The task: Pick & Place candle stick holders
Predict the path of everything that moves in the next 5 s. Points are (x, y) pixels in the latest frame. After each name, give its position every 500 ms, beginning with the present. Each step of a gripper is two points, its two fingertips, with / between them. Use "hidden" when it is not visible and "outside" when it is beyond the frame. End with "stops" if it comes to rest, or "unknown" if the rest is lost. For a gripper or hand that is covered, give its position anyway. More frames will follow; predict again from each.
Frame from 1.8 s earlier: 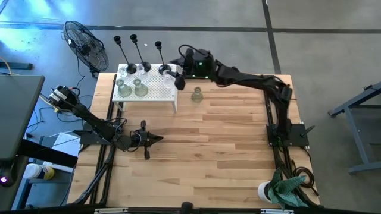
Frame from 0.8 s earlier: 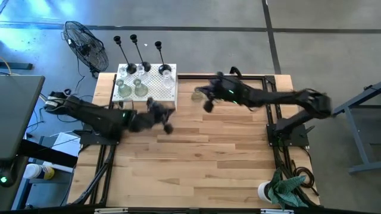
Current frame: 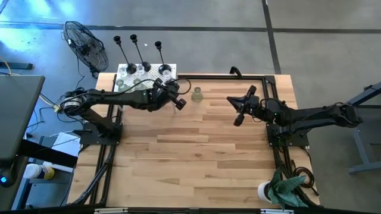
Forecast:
clear glass candle holder: (168, 79) (168, 79) (166, 77) (165, 75) (164, 74) (163, 73) hidden (161, 72) stops
robot's left gripper: (178, 88)/(178, 88) (173, 82)/(173, 82) (171, 80)/(171, 80) (170, 78)/(170, 78) (170, 78)/(170, 78) (168, 76)/(168, 76) (168, 87)/(168, 87) (157, 81)/(157, 81) (156, 80)/(156, 80) (157, 85)/(157, 85) (188, 107)/(188, 107)

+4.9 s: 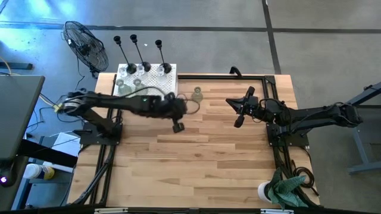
green glass candle holder: (197, 95) (197, 95) hidden hidden hidden hidden (196, 95) (183, 94) hidden hidden hidden
robot's left gripper: (185, 110)/(185, 110) (194, 94)/(195, 97) (194, 89)/(200, 97) (194, 85)/(200, 94) (194, 86)/(200, 94) (196, 87)/(199, 92) (199, 88)/(201, 93) (184, 89)/(187, 96) (165, 81)/(169, 87) (159, 80)/(164, 85) (158, 79)/(163, 85)

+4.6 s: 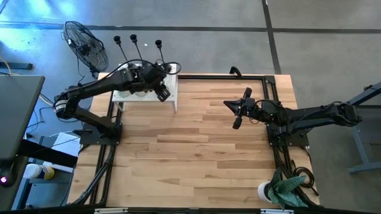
robot's left gripper: (159, 80)/(164, 85) (158, 79)/(164, 86) (156, 71)/(163, 80) (174, 105)/(174, 106) (160, 116)/(160, 116) (147, 113)/(147, 113) (148, 108)/(148, 108) stops
robot's right gripper: (223, 102)/(223, 102) (223, 102)/(223, 102) (223, 102)/(223, 102) (222, 113)/(222, 113) (234, 119)/(234, 119) (240, 119)/(240, 119) (241, 116)/(241, 116) (241, 109)/(241, 109) (243, 105)/(243, 105) stops

